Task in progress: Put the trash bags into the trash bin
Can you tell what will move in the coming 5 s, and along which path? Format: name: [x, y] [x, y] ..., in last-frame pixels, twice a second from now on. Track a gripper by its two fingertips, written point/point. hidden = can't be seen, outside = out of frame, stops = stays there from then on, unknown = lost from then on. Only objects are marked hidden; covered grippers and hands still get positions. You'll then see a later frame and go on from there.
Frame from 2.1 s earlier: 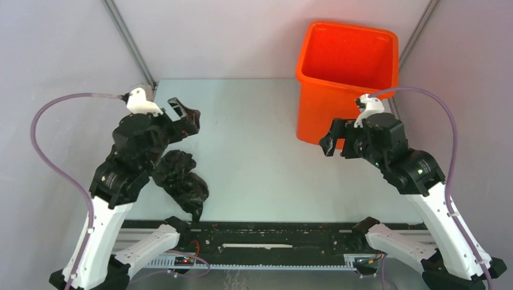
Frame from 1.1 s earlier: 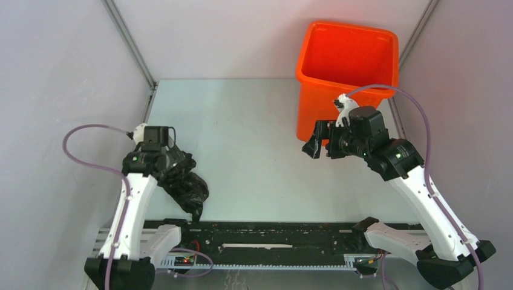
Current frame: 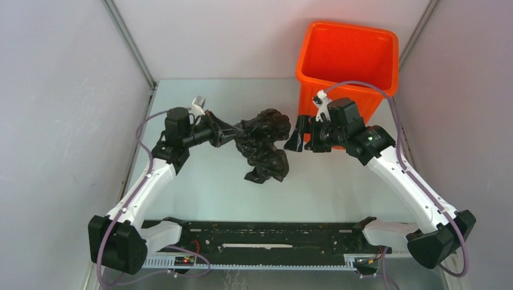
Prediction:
black trash bag: [264, 145] [257, 152] [250, 159] [257, 155] [274, 151] [275, 158] [278, 152] [282, 144] [287, 140] [286, 148] [270, 163]
orange trash bin: [345, 82] [348, 78] stops
robot's left gripper: [242, 131]/[242, 131] [226, 154]/[226, 154] [229, 162]/[229, 162] [242, 141]/[242, 141] [264, 117]/[264, 117] [265, 114]/[265, 114] [265, 111]/[265, 111] [236, 115]/[247, 102] [256, 159]/[269, 151] [278, 149]/[280, 142] [237, 149]/[237, 149]
robot's right gripper: [285, 146]/[305, 147] [290, 122]/[311, 126] [305, 115]/[327, 119] [271, 167]/[289, 161] [286, 154]/[301, 148] [282, 149]/[292, 140] [276, 148]/[284, 143] [293, 131]/[293, 131] [295, 131]/[295, 131] [302, 137]/[302, 137] [311, 164]/[311, 164]

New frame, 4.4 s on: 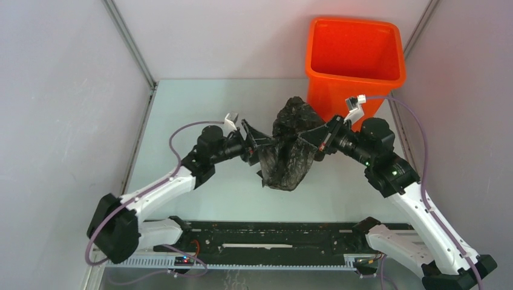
black trash bag: [289, 145] [273, 160] [258, 174] [225, 54] [233, 128] [232, 94] [239, 74] [241, 139] [240, 116] [246, 142] [242, 141]
robot's left gripper: [272, 153]/[277, 141] [255, 148]/[255, 148] [215, 163]/[215, 163] [172, 45]/[172, 45] [211, 177]/[211, 177] [195, 45]/[195, 45] [202, 125]/[202, 125] [201, 110]/[201, 110] [190, 124]/[190, 124] [188, 90]/[188, 90] [176, 117]/[176, 117]
robot's right gripper: [300, 135]/[300, 135] [310, 155]/[310, 155] [295, 172]/[295, 172] [275, 67]/[275, 67] [273, 177]/[273, 177] [265, 68]/[265, 68] [277, 125]/[277, 125] [269, 110]/[269, 110] [298, 123]/[298, 123] [289, 113]/[289, 113] [286, 136]/[286, 136]

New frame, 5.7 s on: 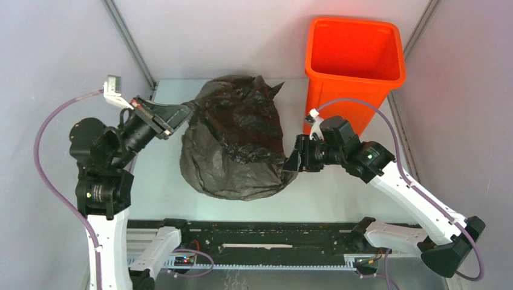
black trash bag: [236, 140] [243, 158] [241, 156] [238, 155] [248, 150] [253, 142] [237, 131] [228, 124] [232, 123] [235, 129] [238, 134]
robot's left gripper: [195, 103]/[195, 103] [216, 101]/[216, 101] [216, 95]/[216, 95] [205, 112]/[218, 104] [207, 171]/[222, 165] [231, 186]/[253, 193] [202, 159]/[202, 159] [168, 70]/[168, 70] [198, 150]/[198, 150] [176, 99]/[176, 99] [204, 110]/[204, 110]
robot's right gripper: [282, 168]/[292, 168] [258, 162]/[280, 153] [225, 170]/[247, 154] [244, 142]/[244, 142] [278, 116]/[278, 116] [285, 104]/[285, 104] [287, 142]/[287, 142] [264, 94]/[264, 94] [282, 171]/[282, 171] [279, 113]/[279, 113] [279, 139]/[279, 139]

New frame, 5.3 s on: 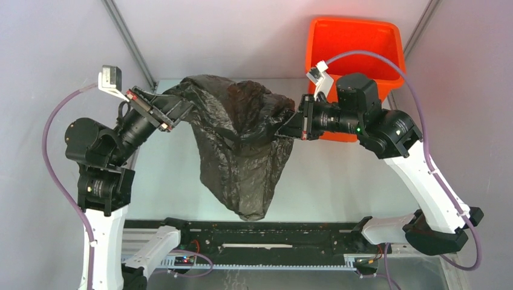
black trash bag: [240, 138] [233, 148] [250, 147] [255, 143] [271, 125] [311, 93] [353, 93] [367, 158] [372, 168] stops
robot's left gripper: [200, 92]/[200, 92] [246, 78]/[246, 78] [270, 71]/[270, 71] [292, 71]/[292, 71] [284, 77]/[294, 66] [184, 113]/[186, 116] [220, 77]/[236, 66] [288, 50]/[306, 38] [303, 62]/[321, 52] [310, 64]/[315, 59] [306, 63]/[310, 59]
robot's right gripper: [278, 132]/[278, 132] [264, 126]/[270, 127] [275, 116]/[284, 114] [268, 112]/[285, 112] [292, 102]/[292, 102] outside [408, 82]/[408, 82] [407, 133]/[407, 133] stops

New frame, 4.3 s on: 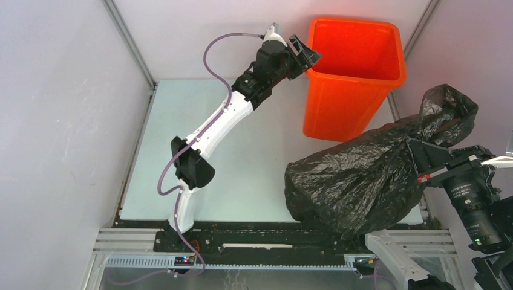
black trash bag: [373, 169] [373, 170] [364, 168] [346, 148] [314, 120] [295, 99] [313, 82] [315, 71] [316, 64] [305, 55] [290, 37]
orange trash bin: [351, 77] [352, 77] [326, 85] [292, 98] [282, 105] hidden hidden hidden [281, 107] stops
robot's left gripper: [307, 65]/[320, 55] [310, 64]/[314, 60] [279, 75]/[283, 71] [244, 95]/[248, 92] [229, 107]/[238, 102] [191, 113]/[203, 118] [179, 117]/[180, 145] [222, 96]/[228, 108] [266, 82]/[291, 93] [243, 26]/[243, 26] outside
robot's right gripper: [410, 135]/[410, 135] [412, 136]/[412, 136] [394, 135]/[394, 135] [363, 106]/[363, 106] [339, 54]/[339, 54] outside outside outside outside outside outside

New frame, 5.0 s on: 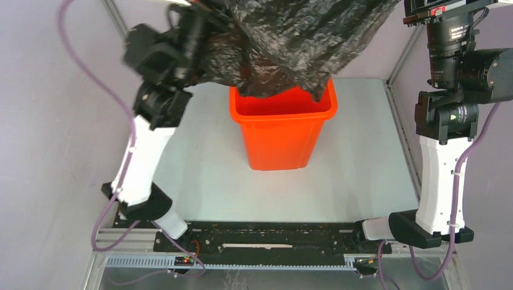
black trash bag: [291, 37] [295, 45] [296, 56] [290, 66] [296, 70] [293, 77] [286, 80] [283, 82] [282, 83] [282, 83] [281, 74]
robot's left gripper: outside [280, 4]/[280, 4] [238, 58]/[251, 51] [224, 100]/[237, 100] [229, 107]/[236, 107] [262, 74]/[266, 72] [224, 67]/[233, 61] [261, 70]/[282, 77] [268, 94]/[279, 97] [268, 77]/[268, 77] [246, 53]/[246, 53]
robot's right gripper: outside outside outside [329, 5]/[329, 5] [347, 17]/[347, 17] [300, 36]/[300, 36] [283, 56]/[283, 56] [286, 59]/[286, 59] [283, 61]/[283, 61] [281, 59]/[288, 77] [299, 81]/[311, 89]

